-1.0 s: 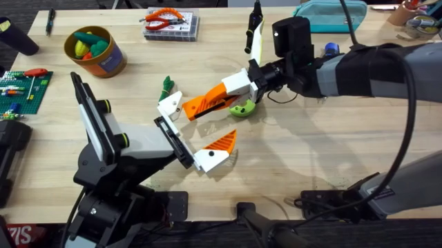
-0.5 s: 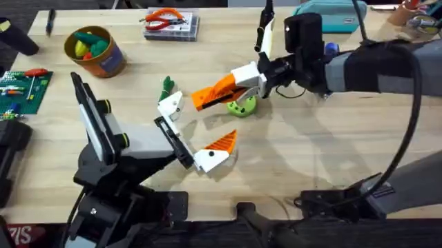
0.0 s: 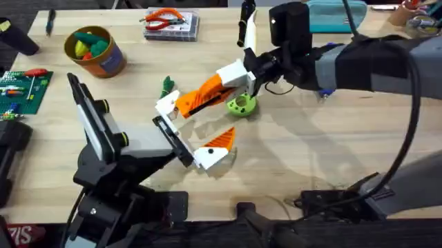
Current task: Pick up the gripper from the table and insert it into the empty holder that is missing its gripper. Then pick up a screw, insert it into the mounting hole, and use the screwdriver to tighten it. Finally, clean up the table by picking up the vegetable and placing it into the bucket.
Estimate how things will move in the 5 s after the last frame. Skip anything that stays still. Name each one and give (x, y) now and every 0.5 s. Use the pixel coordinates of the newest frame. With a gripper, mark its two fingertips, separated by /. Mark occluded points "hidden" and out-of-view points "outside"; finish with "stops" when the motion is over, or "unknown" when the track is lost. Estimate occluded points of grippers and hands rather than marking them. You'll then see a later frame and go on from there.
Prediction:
orange gripper finger: (194, 102) (193, 101) (193, 102) (188, 101) (189, 106) (186, 104) (186, 103) (185, 103) (185, 103) (186, 103) (191, 106)
left gripper: (234, 127)/(178, 90) (232, 123)/(175, 90) (232, 123)/(175, 90) (232, 123)/(175, 89) (236, 131)/(182, 93) (233, 126)/(178, 91) (232, 125)/(177, 91) (232, 124)/(176, 90) (232, 125)/(183, 91) (233, 127)/(199, 93) (238, 134)/(211, 100)
right gripper: (189, 112)/(197, 110) (187, 110)/(195, 109) (187, 112)/(195, 110) (179, 112)/(187, 110) (176, 117)/(184, 114) (173, 113)/(181, 111) (172, 112)/(181, 111) (172, 112)/(180, 111) (173, 108)/(181, 108) (176, 99)/(184, 104) (179, 92)/(187, 99)

